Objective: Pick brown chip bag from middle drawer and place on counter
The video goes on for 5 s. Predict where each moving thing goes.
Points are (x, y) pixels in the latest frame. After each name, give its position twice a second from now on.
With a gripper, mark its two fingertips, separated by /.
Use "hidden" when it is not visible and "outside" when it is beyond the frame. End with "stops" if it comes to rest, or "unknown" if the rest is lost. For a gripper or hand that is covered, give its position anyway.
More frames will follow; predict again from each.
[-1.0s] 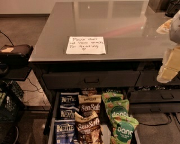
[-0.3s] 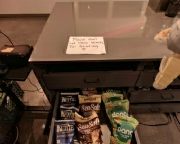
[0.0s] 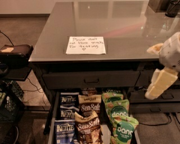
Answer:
robot gripper: (147, 51)/(148, 97) (135, 68)/(137, 111) (127, 76)/(130, 117) (121, 86)/(124, 127) (110, 96)/(112, 138) (99, 102)/(102, 143) (100, 100)/(100, 143) (98, 99)/(100, 139) (98, 99)/(102, 135) (99, 101)/(104, 136) (100, 103)/(104, 136)

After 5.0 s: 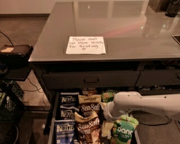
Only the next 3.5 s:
brown Sea Salt chip bag: (89, 130) (89, 130) (89, 130) (88, 131) (88, 131) (87, 131) (87, 129) (87, 123)
robot gripper: (100, 103)/(104, 136) (98, 105)/(102, 137) (96, 107)/(100, 137) (94, 111)/(96, 131) (95, 114)/(95, 127) (95, 116)/(95, 125) (94, 116)/(94, 123) (94, 111)/(94, 117)

